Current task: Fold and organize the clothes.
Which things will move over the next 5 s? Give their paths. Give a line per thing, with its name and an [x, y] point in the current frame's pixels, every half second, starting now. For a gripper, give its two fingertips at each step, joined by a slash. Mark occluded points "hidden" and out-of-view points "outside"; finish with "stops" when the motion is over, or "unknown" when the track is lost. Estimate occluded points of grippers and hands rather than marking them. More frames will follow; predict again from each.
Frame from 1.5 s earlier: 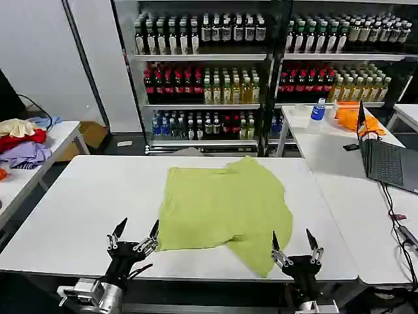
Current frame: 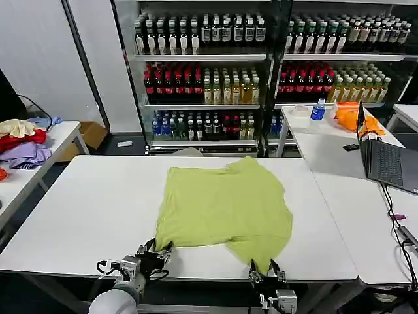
lime green T-shirt: [227, 210] [225, 212] [223, 215] [222, 208] [222, 201] [222, 201] [221, 201] [221, 201] [222, 202] [223, 204] [226, 214]
robot's left gripper: [164, 246]/[164, 246] [160, 247]/[161, 247] [157, 241]/[158, 241] [158, 231]/[158, 231] [161, 221]/[161, 221] [156, 212]/[174, 218] [154, 209]/[174, 214] [153, 215]/[173, 220] [163, 219]/[164, 219] [164, 220]/[164, 221] [162, 231]/[163, 231]
robot's right gripper: [259, 264]/[259, 264] [263, 261]/[263, 261] [275, 248]/[275, 248] [273, 228]/[273, 228] [270, 208]/[270, 208] [257, 200]/[278, 194] [258, 202]/[279, 196] [267, 213]/[289, 209] [277, 227]/[277, 227] [278, 231]/[278, 231] [283, 240]/[283, 240]

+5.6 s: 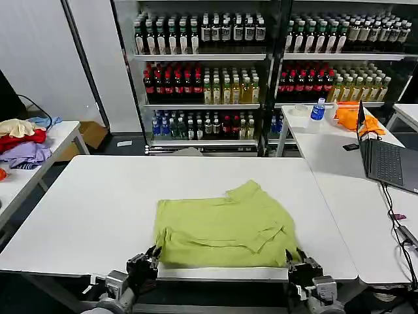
lime green T-shirt: [227, 230] [226, 230] [225, 230] [224, 230] [223, 230] [221, 230] [220, 228] [220, 232] [219, 239] stops
robot's left gripper: [148, 245]/[171, 252] [137, 224]/[159, 229] [146, 202]/[166, 205] [154, 196]/[173, 199] [165, 202]/[166, 202] [165, 202]/[165, 202] [160, 196]/[161, 196] [161, 205]/[162, 205] [161, 224]/[162, 224] [151, 231]/[172, 238] [147, 233]/[169, 237]
robot's right gripper: [279, 248]/[304, 243] [274, 218]/[297, 215] [260, 192]/[280, 189] [251, 180]/[270, 179] [252, 183]/[252, 183] [251, 183]/[251, 183] [254, 175]/[254, 175] [264, 183]/[264, 183] [268, 205]/[268, 205] [257, 221]/[279, 217] [262, 228]/[285, 224]

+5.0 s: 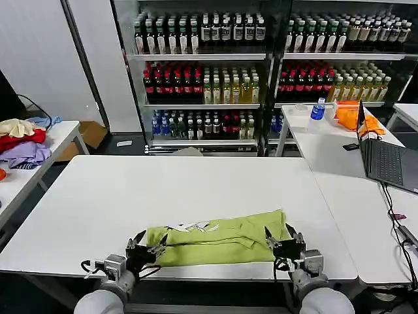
lime green T-shirt: [220, 241] [220, 241] [220, 240] [192, 236] [169, 231] [183, 230] [195, 230] stops
robot's left gripper: [147, 233]/[169, 237] [161, 239]/[162, 239] [163, 242]/[163, 242] [132, 232]/[133, 232] [107, 209]/[107, 209] [166, 203]/[166, 203] [202, 214]/[218, 206] [199, 213]/[215, 207] [152, 223]/[170, 217] [156, 230]/[173, 224] [174, 227]/[180, 225]

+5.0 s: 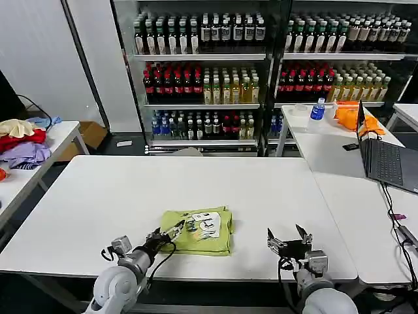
lime green T-shirt: [195, 232] [200, 232] [190, 229] [142, 216] [112, 210] [131, 210] [161, 211] [179, 210] [181, 211] stops
robot's left gripper: [174, 227]/[180, 225] [177, 225]/[177, 225] [171, 217]/[171, 217] [110, 193]/[110, 193] [99, 188]/[100, 188] [154, 204]/[154, 205] [193, 206]/[195, 206] [207, 195]/[227, 203] [171, 184]/[193, 188] [133, 192]/[157, 193] [124, 197]/[148, 198]
robot's right gripper: [268, 227]/[292, 224] [268, 228]/[292, 225] [271, 229]/[296, 226] [273, 227]/[298, 225] [274, 228]/[299, 225] [280, 231]/[304, 228] [279, 229]/[303, 226] [275, 223]/[298, 221] [244, 200]/[265, 200] [209, 189]/[227, 191] [205, 194]/[205, 194]

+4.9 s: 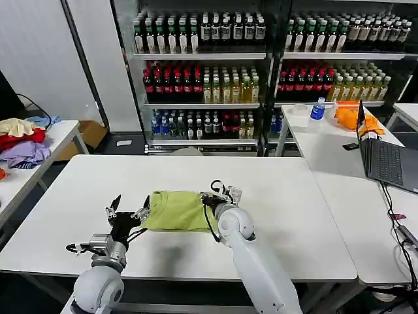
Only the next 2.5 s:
lime green T-shirt: [181, 211] [193, 207] [206, 202] [212, 200] stops
robot's left gripper: [125, 197]/[149, 197] [122, 199]/[146, 199] [125, 199]/[149, 199] [127, 199]/[151, 200] [133, 202]/[157, 203] [134, 201]/[158, 203]
robot's right gripper: [206, 193]/[206, 193] [211, 191]/[211, 191] [226, 181]/[244, 183] [240, 171]/[259, 170] [254, 183]/[276, 179] [263, 198]/[287, 194]

